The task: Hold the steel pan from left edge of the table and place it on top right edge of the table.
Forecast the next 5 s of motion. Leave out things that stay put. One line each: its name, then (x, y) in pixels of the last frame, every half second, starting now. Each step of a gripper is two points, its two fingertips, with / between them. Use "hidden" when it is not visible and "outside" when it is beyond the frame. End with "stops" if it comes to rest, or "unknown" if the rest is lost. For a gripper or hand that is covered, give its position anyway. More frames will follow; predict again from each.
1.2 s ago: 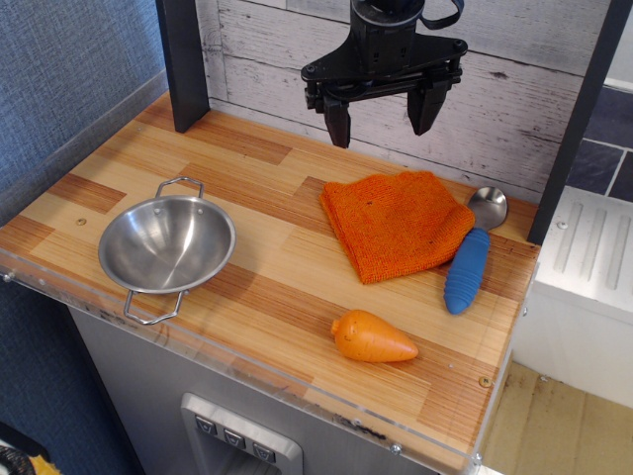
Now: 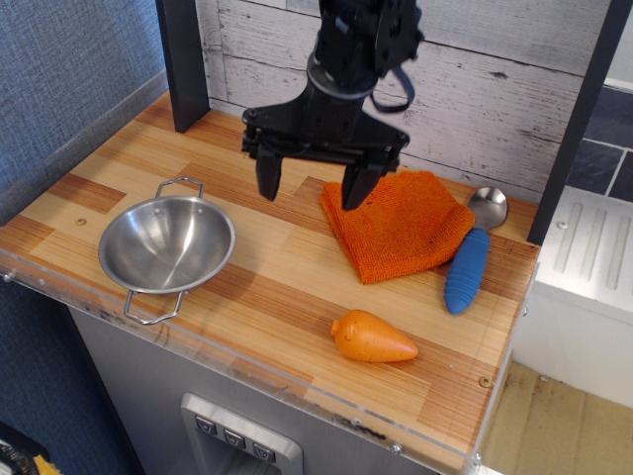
steel pan with two handles: (167, 246) (167, 246) (167, 246) (163, 246) (142, 246) (141, 245) (149, 221) (170, 162) (191, 155) (196, 154) (192, 157)
black robot gripper: (269, 199)/(349, 209) (223, 232)/(300, 247) (187, 264)/(262, 282) (168, 275)/(228, 290) (181, 275)/(203, 281) (185, 271)/(202, 277) (193, 245)/(208, 253) (209, 186)/(224, 197) (226, 177)/(240, 188) (229, 176)/(243, 188) (216, 174)/(251, 195)

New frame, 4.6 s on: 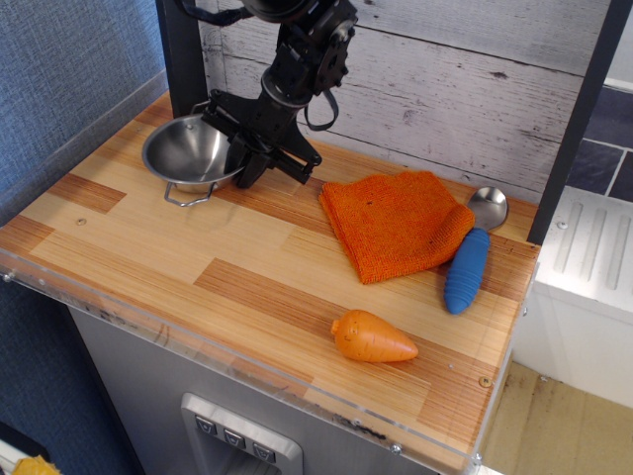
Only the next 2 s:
black robot gripper: (228, 176)/(242, 188) (212, 173)/(253, 197) (202, 159)/(263, 184) (202, 129)/(271, 140) (201, 99)/(279, 95)

